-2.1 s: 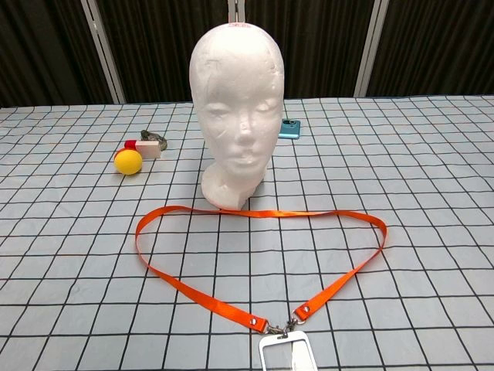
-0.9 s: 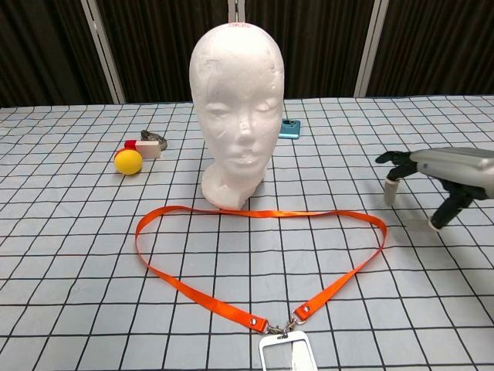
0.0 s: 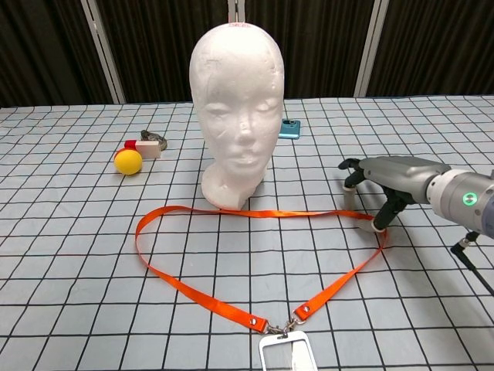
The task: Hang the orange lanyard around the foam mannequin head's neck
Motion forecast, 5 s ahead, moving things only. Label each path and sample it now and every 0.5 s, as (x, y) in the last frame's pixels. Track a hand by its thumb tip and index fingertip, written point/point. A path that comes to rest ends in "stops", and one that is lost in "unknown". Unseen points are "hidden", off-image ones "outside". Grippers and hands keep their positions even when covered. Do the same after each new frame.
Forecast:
orange lanyard with badge holder: (260, 280) (260, 280) (260, 278) (259, 277) (259, 277) (261, 276) (262, 275) (260, 272) (253, 261) (239, 215) (232, 159)
left robot hand: outside outside outside (99, 174)/(109, 156) (157, 199)/(164, 186) (165, 211)/(172, 201) (168, 211)/(173, 208) (155, 200)/(159, 199) (124, 178)/(130, 175) (110, 103)/(115, 103) (109, 45)/(114, 45)
right robot hand: (357, 223)/(349, 209) (355, 219)/(353, 213) (350, 219)/(348, 212) (347, 215)/(345, 209) (350, 209)/(347, 203) (355, 205)/(353, 200) (358, 204)/(356, 198) (356, 199)/(353, 193) (350, 184)/(345, 177) (324, 117)/(321, 109) (314, 47)/(311, 38)

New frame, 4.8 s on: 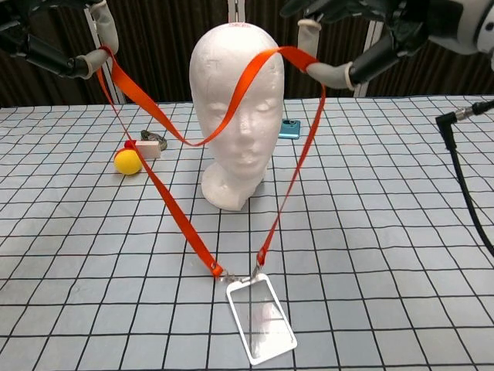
orange lanyard with badge holder: (231, 181) (234, 126) (239, 111) (242, 113) (251, 162) (258, 176) (258, 176) (258, 176) (258, 176) (259, 179) (260, 192)
left robot hand: (107, 52)/(111, 53) (113, 36)/(117, 33) (128, 19)/(132, 15) (133, 32)/(135, 27) (152, 79)/(150, 26) (120, 67)/(124, 2) outside outside outside outside outside
right robot hand: (308, 69)/(306, 60) (323, 15)/(319, 5) (329, 0)/(325, 0) (337, 5)/(333, 0) (334, 63)/(340, 15) (371, 55)/(361, 18) (405, 110)/(366, 98) (390, 169)/(338, 172) (323, 200)/(283, 202) (331, 209)/(292, 220) (345, 247)/(299, 267)

